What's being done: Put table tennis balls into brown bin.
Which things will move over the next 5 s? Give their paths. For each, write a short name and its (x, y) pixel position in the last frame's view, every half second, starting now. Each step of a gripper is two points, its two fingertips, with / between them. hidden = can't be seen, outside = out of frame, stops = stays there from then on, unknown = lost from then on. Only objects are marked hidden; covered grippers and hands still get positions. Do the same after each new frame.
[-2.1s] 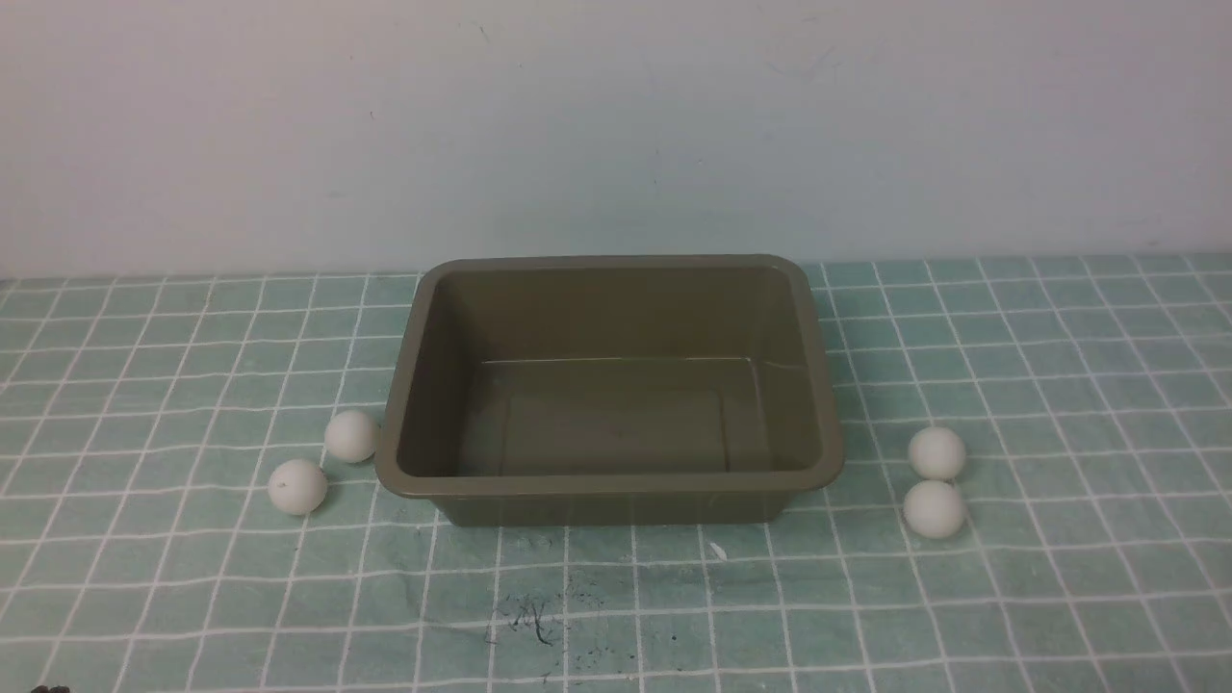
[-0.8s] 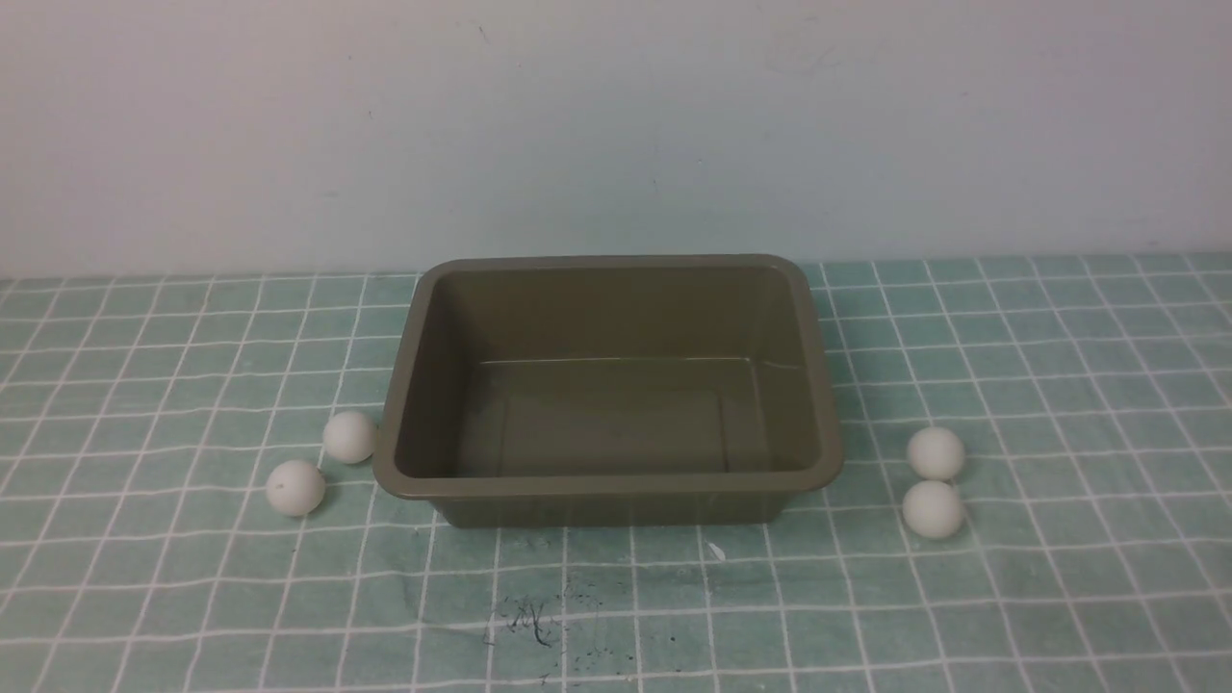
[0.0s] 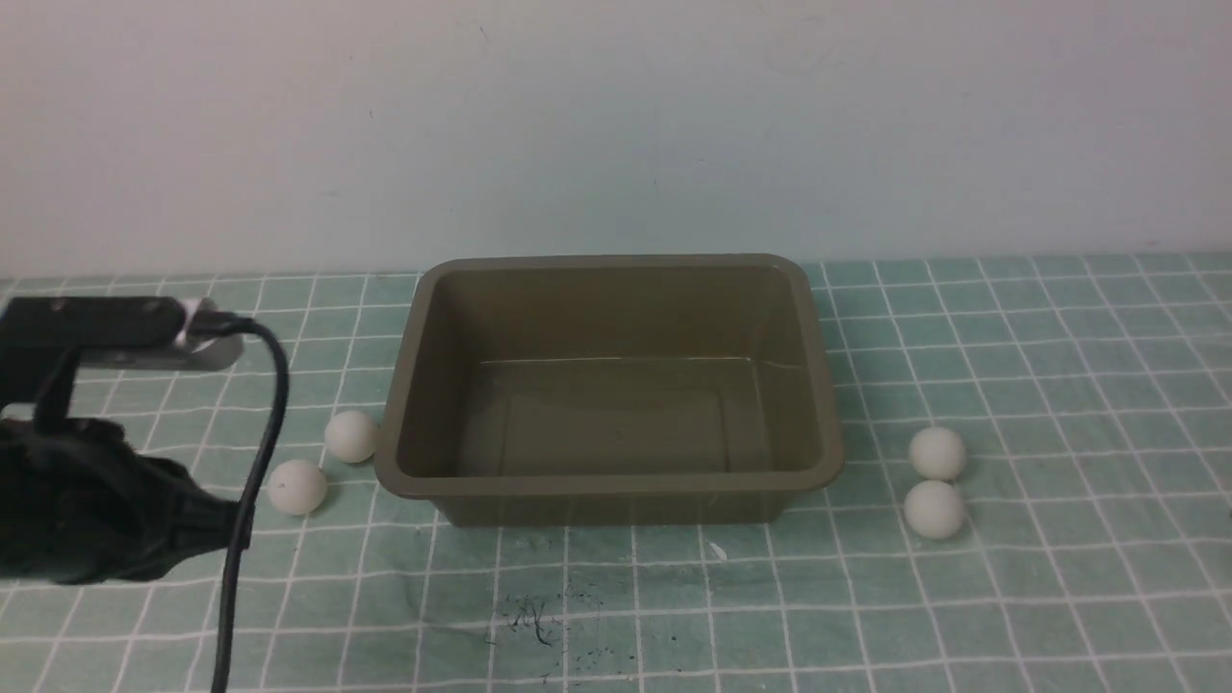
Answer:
white table tennis ball: (296, 487) (291, 490) (283, 496) (347, 389) (481, 489) (479, 491) (476, 491) (478, 490) (481, 489) (489, 489) (497, 489)
white table tennis ball: (350, 435) (350, 435) (350, 435) (350, 435) (350, 435) (345, 433) (317, 422) (432, 428) (581, 439) (685, 474) (730, 487)
white table tennis ball: (934, 508) (934, 508) (934, 508) (936, 510) (919, 479) (812, 330) (755, 374) (741, 371) (739, 356) stops
white table tennis ball: (936, 454) (936, 454) (936, 454) (936, 454) (936, 454) (936, 454) (936, 454) (945, 438) (957, 418) (755, 291) (658, 425)
robot's left gripper: (216, 533)/(216, 533) (263, 474)/(296, 480) (280, 482)/(324, 489) (341, 346)/(389, 356) (415, 336)/(468, 347) (297, 391)/(323, 394) (333, 434)/(376, 437) (409, 284)/(453, 294) (416, 264)/(434, 267) (184, 230)/(184, 230) (95, 371)/(95, 371)
robot's right gripper: outside (1172, 431)/(1174, 431) (1081, 446)/(1129, 447) (904, 498)/(971, 490) (908, 485)/(956, 479) (755, 297)/(816, 288) (1001, 175)/(1038, 174) (945, 384)/(1014, 386) (926, 426)/(973, 424) (733, 274)/(784, 266) outside

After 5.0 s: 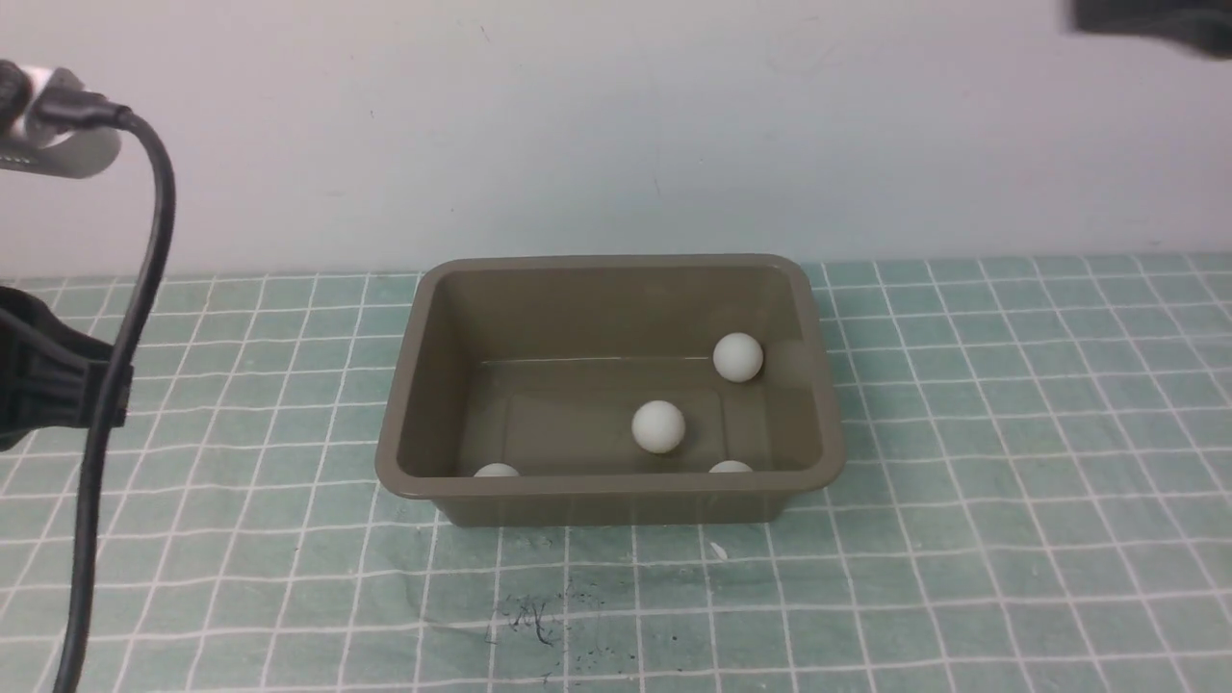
white table tennis ball: (497, 489) (526, 488) (553, 483) stops
white table tennis ball: (658, 425) (613, 400) (609, 382) (624, 408) (645, 435) (651, 453) (636, 454) (618, 445) stops
robot's left gripper: (95, 371)/(95, 371) (128, 385)/(128, 385) (7, 485)/(7, 485) outside outside outside stops

